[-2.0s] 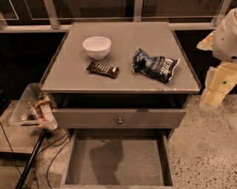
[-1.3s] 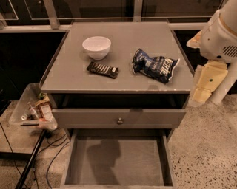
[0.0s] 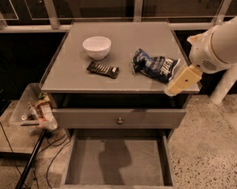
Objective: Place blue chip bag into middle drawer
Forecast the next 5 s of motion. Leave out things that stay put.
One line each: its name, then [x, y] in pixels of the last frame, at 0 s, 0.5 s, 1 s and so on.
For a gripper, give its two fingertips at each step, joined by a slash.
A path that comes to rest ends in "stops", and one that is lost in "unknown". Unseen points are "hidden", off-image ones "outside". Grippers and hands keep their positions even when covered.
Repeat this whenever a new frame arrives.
robot gripper with yellow fingers: [187, 40]/[168, 94] [186, 38]/[167, 93] [177, 37]/[162, 92] [168, 37]/[157, 91] [162, 37]/[154, 87] [162, 32]/[153, 79] [159, 32]/[150, 78] [156, 39]/[147, 83] [153, 46]/[145, 83] [150, 52]/[144, 80] [148, 58]/[143, 77]

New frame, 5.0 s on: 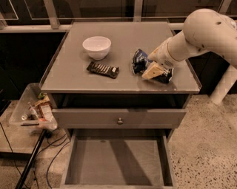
blue chip bag: [154, 67] [152, 67] [151, 66] [153, 67] [155, 68] [157, 75] [160, 92] [157, 108] [153, 120] [150, 131] [146, 142]
robot gripper with yellow fingers: [148, 58]/[143, 77] [147, 59]/[142, 74] [147, 61]/[141, 70] [150, 60]/[145, 70] [153, 59]/[149, 69] [157, 63]/[152, 73] [161, 79]/[156, 90] [159, 95]/[153, 106] [155, 109]/[150, 119] [150, 122]/[147, 131] [146, 135]/[143, 144]

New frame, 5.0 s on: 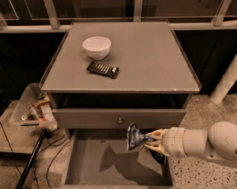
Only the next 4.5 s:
blue chip bag: [146, 142] [144, 143] [139, 146] [136, 149] [133, 151] [131, 152] [129, 152] [129, 152] [128, 154] [128, 155]
robot gripper with yellow fingers: [146, 135]/[143, 144] [144, 136]/[141, 144] [139, 139]/[136, 147] [135, 142]/[133, 150] [133, 145]/[131, 152] [130, 147]/[129, 154] [127, 148]/[126, 155] [127, 148]/[126, 155] [128, 148]/[126, 157] [130, 138]/[127, 167]

